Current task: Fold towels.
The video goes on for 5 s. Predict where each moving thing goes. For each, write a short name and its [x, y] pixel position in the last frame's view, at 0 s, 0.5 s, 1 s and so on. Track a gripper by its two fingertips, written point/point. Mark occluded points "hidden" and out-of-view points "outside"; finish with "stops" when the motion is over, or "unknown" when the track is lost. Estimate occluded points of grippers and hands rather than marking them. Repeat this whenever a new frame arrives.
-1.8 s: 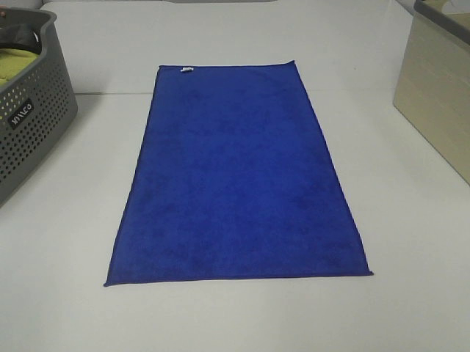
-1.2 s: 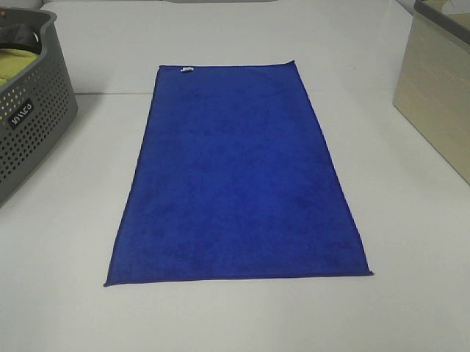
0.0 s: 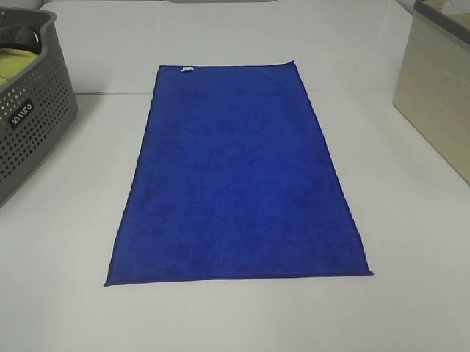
blue towel: [235, 180] [235, 180] [235, 180] [235, 180] [235, 180] [235, 180] [235, 180] [236, 180] [236, 185] [234, 194] [232, 203]
left gripper: outside outside outside outside outside [103, 216]/[67, 244] [128, 230]/[96, 258] [145, 230]/[115, 256] [148, 237]/[124, 258] [133, 256]/[119, 271] [118, 275]/[114, 283]
right gripper: outside outside outside outside outside [387, 224]/[438, 239] [359, 227]/[402, 245] [349, 223]/[383, 245] [345, 233]/[369, 253] [352, 251]/[366, 265] [358, 270]/[363, 278]

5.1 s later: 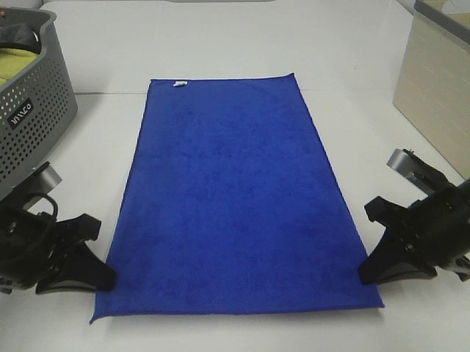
blue towel: [232, 204] [233, 213] [235, 185] [240, 146] [236, 133] [233, 131] [235, 130] [234, 134] stops
left gripper: [116, 277]/[113, 285] [104, 282]/[102, 289] [122, 188]/[119, 194] [149, 105]/[147, 110] [161, 71]/[159, 75] [161, 70]/[158, 75] [163, 77]/[160, 82] [164, 80]/[150, 88] [166, 90]/[133, 104] [161, 127]/[125, 145] [167, 143]/[132, 159]
right gripper: [359, 272]/[363, 279] [366, 269]/[370, 277] [357, 181]/[360, 187] [339, 89]/[342, 95] [322, 74]/[325, 79] [307, 82]/[310, 87] [308, 86]/[312, 90] [306, 91]/[321, 97] [307, 102]/[336, 109] [315, 120]/[344, 129] [316, 148]/[345, 157]

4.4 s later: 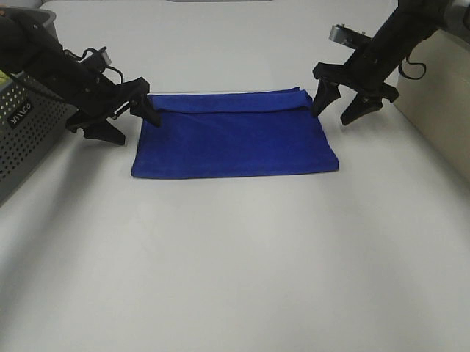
blue towel: [234, 136] [234, 136] [235, 145] [236, 154] [236, 163] [234, 167] [233, 165] [232, 161] stops
left gripper: [159, 124]/[124, 142] [168, 140]/[131, 157] [158, 154]/[132, 166] [147, 168]/[132, 175] [138, 179]/[133, 182] [140, 177]/[136, 180] [146, 165]/[136, 168] [154, 150]/[135, 154] [160, 136]/[133, 142] [162, 135]/[121, 148] [160, 142]/[127, 151]
right gripper: [315, 114]/[344, 122] [314, 145]/[345, 154] [324, 158]/[346, 165] [335, 169]/[348, 174] [343, 177]/[348, 179] [334, 157]/[339, 159] [326, 152]/[338, 156] [318, 151]/[338, 157] [311, 148]/[339, 157] [312, 138]/[346, 149] [313, 133]/[350, 145]

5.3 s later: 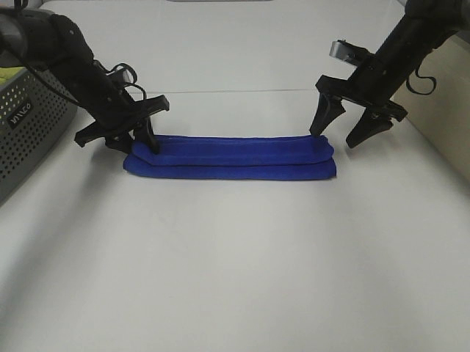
blue towel: [231, 158] [216, 157] [222, 153] [237, 149] [253, 150] [262, 152] stops
left gripper: [157, 150]/[140, 153] [138, 145]/[131, 146] [172, 117]/[165, 119] [223, 100]/[216, 103] [258, 110]/[241, 114] [291, 86]/[262, 108] [244, 46]/[216, 72] [224, 35]/[198, 62] [212, 29]/[187, 57] [205, 28]/[177, 53] [191, 26]/[160, 46]
right gripper: [313, 133]/[350, 145] [314, 135]/[350, 145] [314, 135]/[350, 146] [314, 136]/[350, 146] [314, 136]/[350, 146] [314, 126]/[351, 137] [276, 68]/[305, 93] [262, 86]/[287, 113] [258, 114]/[280, 139] [294, 95]/[323, 111] [334, 54]/[375, 64]

